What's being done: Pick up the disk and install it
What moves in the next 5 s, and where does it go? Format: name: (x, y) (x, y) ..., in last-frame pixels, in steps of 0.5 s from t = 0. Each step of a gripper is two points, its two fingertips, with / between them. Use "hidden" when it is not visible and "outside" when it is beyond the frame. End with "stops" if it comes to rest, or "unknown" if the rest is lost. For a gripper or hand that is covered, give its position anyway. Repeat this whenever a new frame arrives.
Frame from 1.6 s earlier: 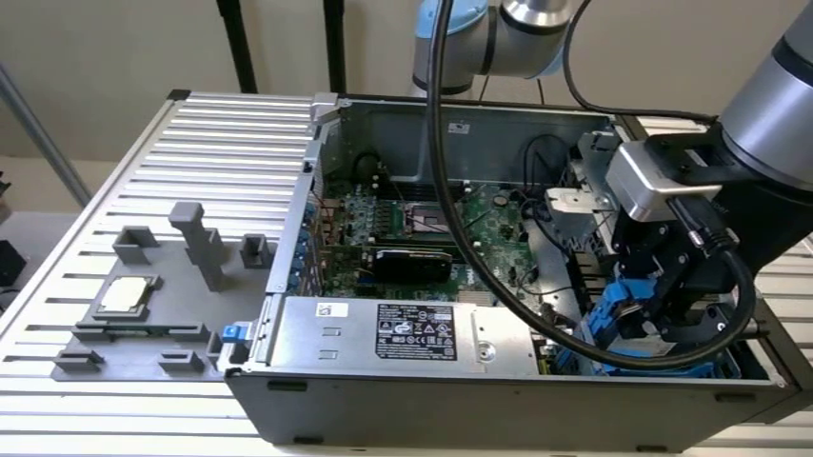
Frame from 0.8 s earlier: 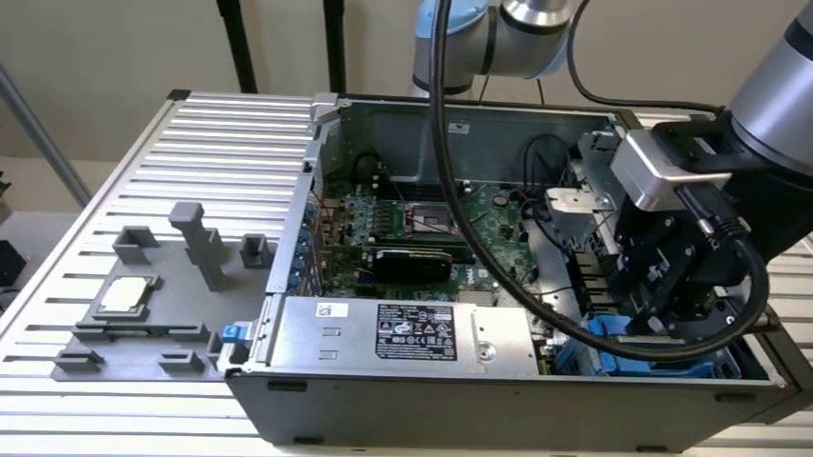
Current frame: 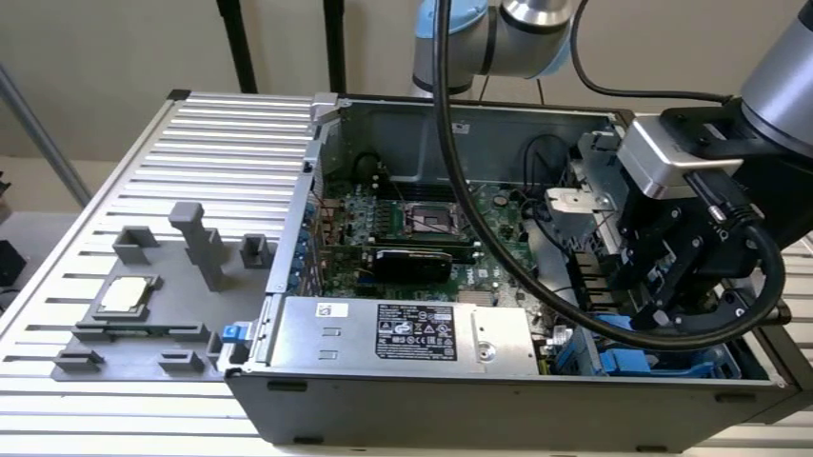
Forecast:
black robot gripper: (610, 289)/(631, 325) (610, 289)/(631, 325) (610, 289)/(631, 325) (613, 288)/(636, 322) (627, 281)/(659, 310) (649, 282)/(675, 303) (670, 285)/(687, 300) (678, 290)/(689, 301) (683, 294)/(689, 302) (676, 294)/(682, 301) (669, 294)/(676, 302)

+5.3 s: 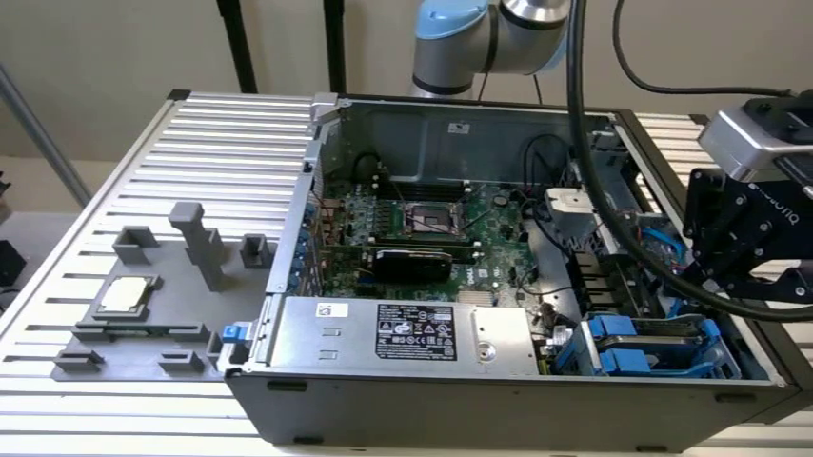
black robot gripper: (666, 296)/(672, 303) (663, 296)/(669, 303) (658, 291)/(667, 302) (652, 283)/(664, 298) (647, 281)/(668, 302) (645, 282)/(672, 308) (653, 296)/(676, 323) (657, 301)/(679, 329) (660, 300)/(680, 330) stops

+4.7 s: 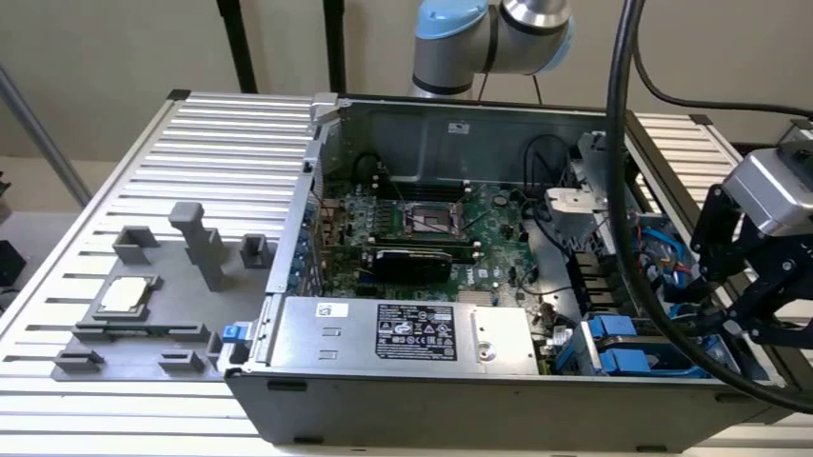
black robot gripper: (663, 298)/(682, 331) (664, 302)/(681, 331) (666, 306)/(680, 330) (667, 310)/(678, 329) (668, 314)/(677, 329) (666, 312)/(675, 327) (664, 311)/(672, 325) (662, 310)/(670, 323) (660, 309)/(667, 322) (656, 311)/(664, 323) (652, 313)/(660, 325)

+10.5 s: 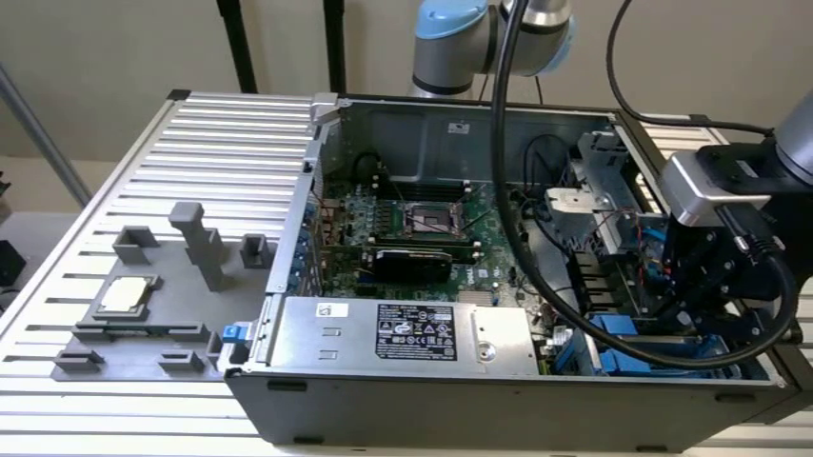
black robot gripper: (639, 316)/(647, 329) (640, 317)/(647, 330) (642, 316)/(650, 328) (654, 305)/(662, 317) (662, 294)/(670, 305) (660, 285)/(667, 296) (656, 283)/(664, 294) (653, 282)/(660, 294) (649, 282)/(656, 293) (646, 282)/(653, 293) (642, 282)/(650, 295)

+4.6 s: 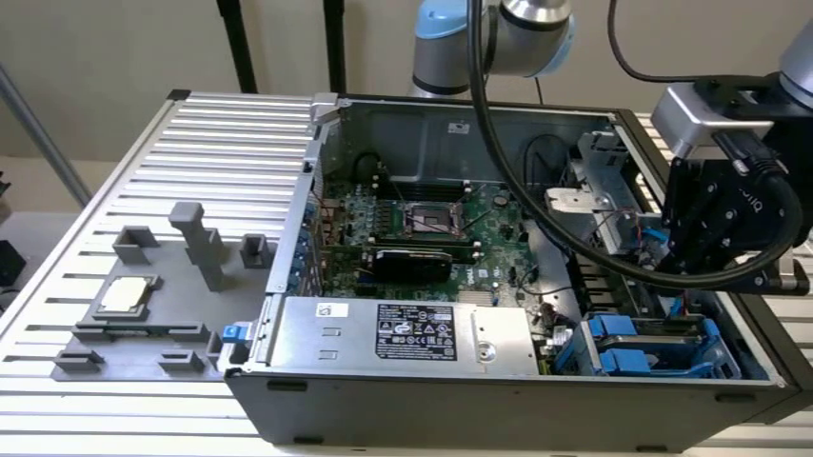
black robot gripper: (645, 282)/(653, 293) (641, 283)/(649, 295) (638, 286)/(646, 299) (636, 293)/(644, 306) (634, 301)/(642, 313) (632, 308)/(640, 321) stops

